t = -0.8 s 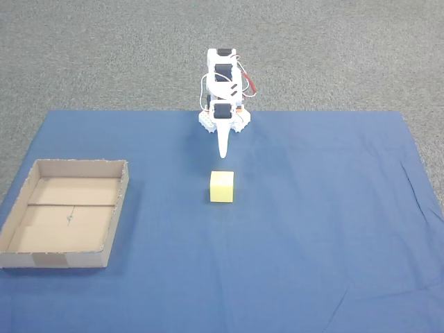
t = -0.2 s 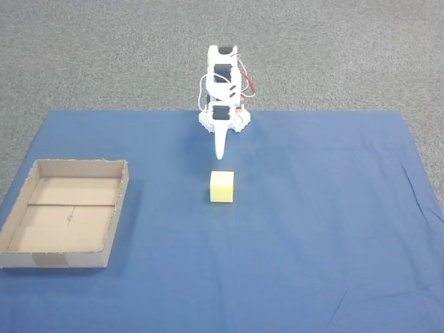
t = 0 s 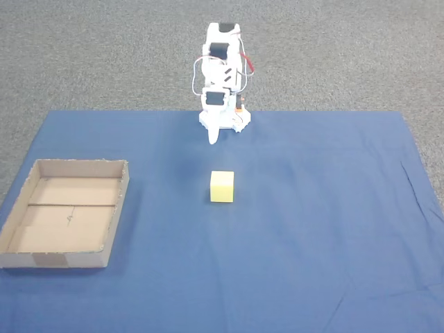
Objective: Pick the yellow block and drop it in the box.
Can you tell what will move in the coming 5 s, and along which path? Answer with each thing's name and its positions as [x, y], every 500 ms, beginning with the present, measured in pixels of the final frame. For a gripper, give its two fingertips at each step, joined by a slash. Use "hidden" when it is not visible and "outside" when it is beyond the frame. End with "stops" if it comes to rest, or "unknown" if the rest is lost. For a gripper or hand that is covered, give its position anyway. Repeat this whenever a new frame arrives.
yellow block: [222, 187] [222, 187] [222, 187] [182, 155] [114, 123] [93, 159] [72, 194] [64, 209] stops
white robot gripper: [212, 144]/[213, 141] [218, 174]/[219, 167] [222, 191]/[222, 183] [179, 155]/[185, 153] [130, 107]/[142, 112] [168, 119]/[175, 121] [206, 131]/[208, 129] [222, 143]/[222, 141] [222, 157]/[222, 154] stops

